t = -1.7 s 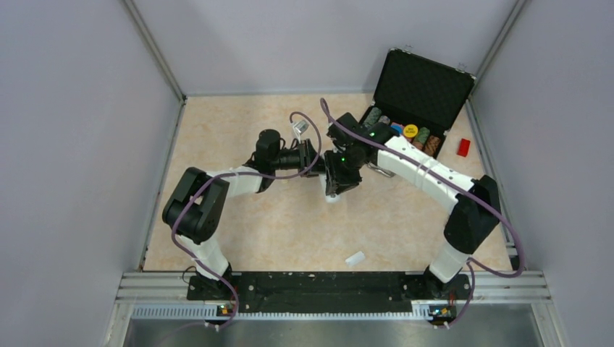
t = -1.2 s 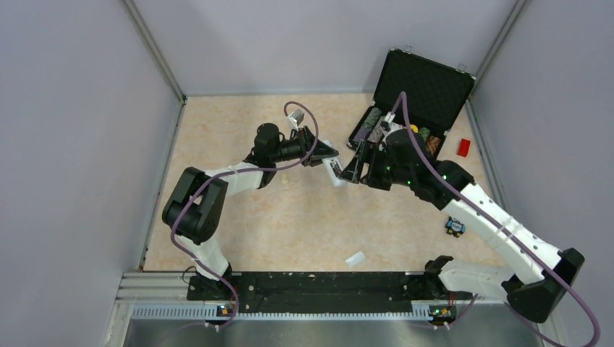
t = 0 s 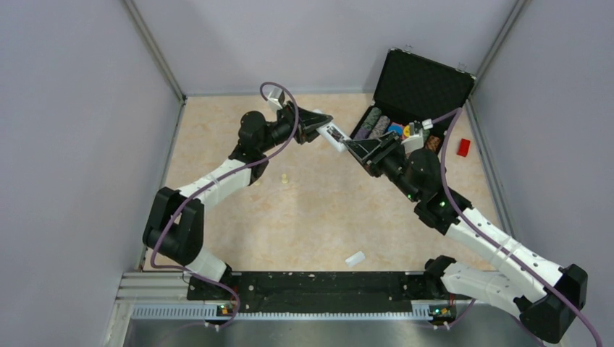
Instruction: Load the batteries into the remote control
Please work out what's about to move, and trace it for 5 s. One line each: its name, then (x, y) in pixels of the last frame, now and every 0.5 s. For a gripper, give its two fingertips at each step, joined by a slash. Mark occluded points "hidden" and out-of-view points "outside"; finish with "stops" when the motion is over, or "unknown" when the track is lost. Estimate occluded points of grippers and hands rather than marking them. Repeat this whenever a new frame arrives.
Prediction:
white remote control: (329, 131) (329, 132) (328, 133) (327, 137) (327, 139) (326, 140) (325, 140) (323, 140) (320, 139) (316, 141) (315, 143)
robot's left gripper: (332, 121)/(332, 117) (332, 121)/(332, 117) (331, 122)/(331, 118) (329, 126)/(330, 123) (328, 128)/(328, 124) (326, 129)/(327, 125) (326, 129)/(326, 125) (325, 131)/(325, 126) (323, 129)/(323, 125) (317, 130)/(319, 128) (315, 134)/(318, 132)
robot's right gripper: (347, 141)/(350, 146) (343, 141)/(345, 147) (339, 144)/(341, 148) (337, 149)/(340, 154) (338, 149)/(341, 155) (340, 150)/(343, 156) (339, 146)/(344, 155) (335, 148)/(339, 153) (332, 148)/(335, 153) (325, 153)/(328, 158) (324, 157)/(331, 165)

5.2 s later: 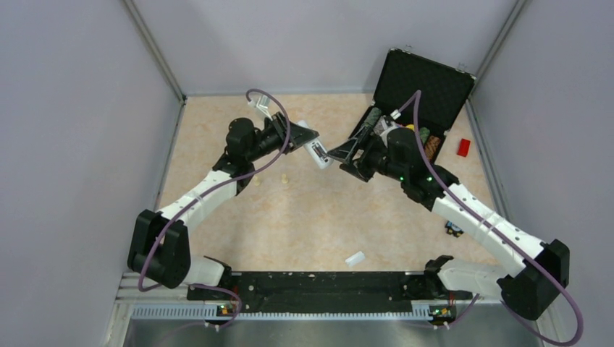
white remote control: (314, 145) (310, 154) (299, 168) (290, 172) (280, 176) (275, 177) (275, 178) (279, 175) (287, 159) (289, 146) (288, 146)
white battery cover: (355, 259) (355, 259) (355, 259) (355, 259) hidden hidden hidden hidden (312, 164) (297, 140) (292, 140)
robot's left gripper: (315, 134)/(317, 132) (311, 144)/(314, 142) (301, 158)/(305, 157) (290, 161)/(294, 159) (277, 166)/(281, 164) (272, 167)/(276, 164) (272, 169)/(276, 166) (275, 167)/(278, 164) (286, 147)/(287, 143) (287, 136)/(286, 132) (287, 136)/(286, 132)
robot's right gripper: (329, 153)/(340, 164) (334, 168)/(349, 172) (349, 213)/(361, 213) (350, 265)/(359, 261) (344, 262)/(350, 260) (344, 262)/(349, 260) (347, 262)/(347, 262) (335, 217)/(335, 217) (305, 156)/(305, 156) (295, 134)/(295, 134) (283, 131)/(283, 131)

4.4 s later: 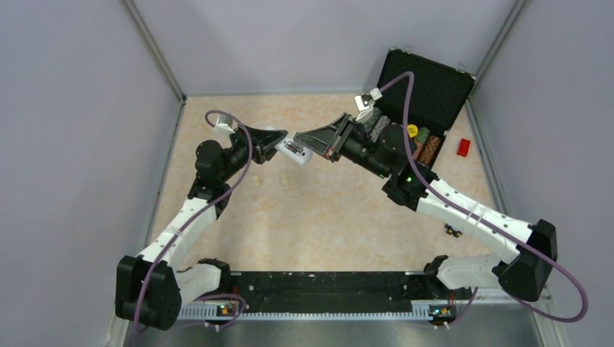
white remote control: (289, 146) (288, 146) (288, 146) (287, 147) (287, 147) (287, 147) (287, 146) (286, 145) (288, 147) (288, 156) (278, 167)
white battery cover: (297, 140) (293, 140) (288, 140) (284, 140) (284, 140) (285, 141) (289, 142) (291, 144) (294, 147) (290, 188) (291, 224)
robot's left gripper: (287, 135)/(286, 131) (287, 136)/(286, 132) (287, 136)/(285, 132) (288, 136)/(286, 132) (288, 136)/(286, 132) (288, 136)/(286, 132) (287, 136)/(286, 132) (286, 134)/(284, 130) (287, 136)/(285, 132) (288, 144)/(287, 139) (274, 159)/(276, 154)
robot's right gripper: (296, 135)/(296, 135) (285, 131)/(285, 132) (281, 129)/(281, 129) (278, 132)/(278, 132) (278, 132)/(278, 132) (280, 132)/(280, 132) (292, 134)/(292, 135) (297, 144)/(297, 146) (301, 150)/(302, 152) (309, 152)/(310, 156) (320, 164)/(329, 167)

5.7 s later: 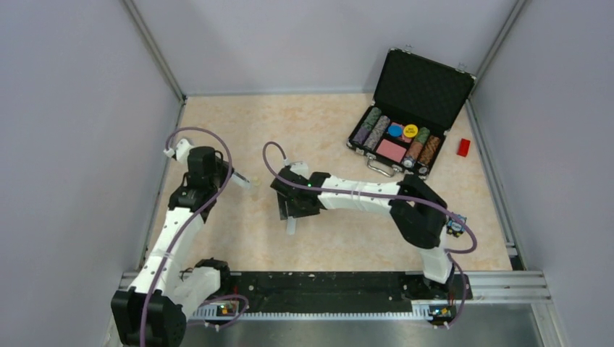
white remote control: (234, 174) (226, 181) (226, 188) (239, 196) (263, 202) (286, 206) (300, 205) (302, 206) stops
white battery cover: (291, 224) (292, 226) (294, 228) (318, 231) (341, 224) (354, 211) (360, 208) (359, 210) (354, 213) (346, 214) (341, 214)
robot's left gripper: (224, 169)/(228, 165) (213, 174)/(218, 170) (212, 181)/(217, 176) (229, 189)/(233, 184) (260, 193)/(264, 189) (284, 194)/(287, 191) (296, 198)/(298, 194) (297, 205)/(300, 188) (293, 227)/(298, 204) (306, 222)/(321, 212) (327, 216)/(340, 216)
robot's right gripper: (285, 216)/(304, 213) (287, 215)/(302, 216) (295, 219)/(303, 220) (318, 223)/(323, 225) (350, 219)/(354, 223) (355, 196)/(360, 198) (366, 201)/(371, 204) (366, 201)/(370, 205) (360, 205)/(364, 209) (350, 207)/(353, 212) (343, 209)/(345, 214)

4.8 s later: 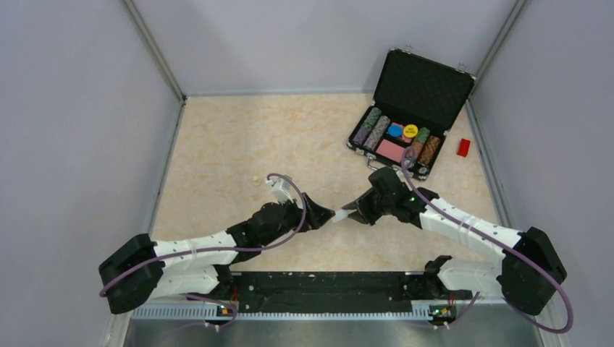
white battery cover: (342, 215) (340, 214) (337, 217) (323, 206) (320, 204) (318, 200) (316, 200) (314, 202) (311, 210) (308, 210) (306, 208)
robot's left gripper: (318, 214)/(334, 212) (333, 215)/(339, 214) (337, 217)/(337, 217) (323, 206)/(323, 206) (319, 201)/(319, 201) (316, 198)/(316, 198) (315, 198)/(315, 198) (305, 205)/(311, 194) (275, 219)/(284, 209) stops
robot's right gripper: (345, 208)/(348, 213) (342, 210)/(344, 215) (340, 205)/(348, 221) (339, 199)/(353, 193) (325, 193)/(334, 193) (321, 191)/(325, 193) (321, 195)/(322, 196) (323, 198)/(323, 198) (319, 207)/(319, 207) (315, 205)/(315, 206) (315, 203)/(315, 203)

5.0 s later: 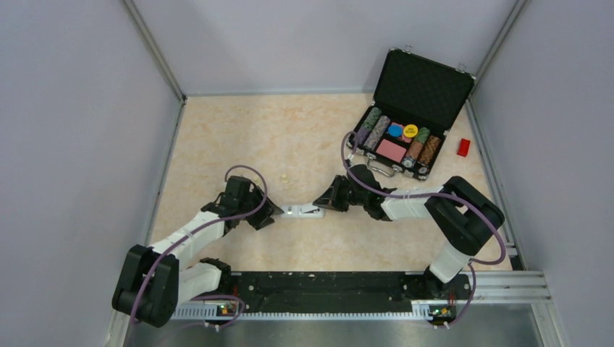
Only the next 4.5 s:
robot's left gripper: (273, 220)/(282, 211) (275, 220)/(284, 211) (286, 216)/(293, 205) (292, 211)/(297, 203) (295, 208)/(299, 200) (300, 205)/(304, 198) (303, 208)/(307, 202) (303, 207)/(307, 201) (286, 191)/(301, 179) (236, 202)/(258, 191)
robot's right gripper: (315, 203)/(315, 203) (314, 204)/(315, 204) (314, 206)/(315, 207) (311, 207)/(315, 208) (313, 207)/(320, 209) (318, 209)/(324, 211) (319, 209)/(324, 210) (318, 209)/(327, 210) (329, 190)/(343, 191) (376, 189)/(397, 192)

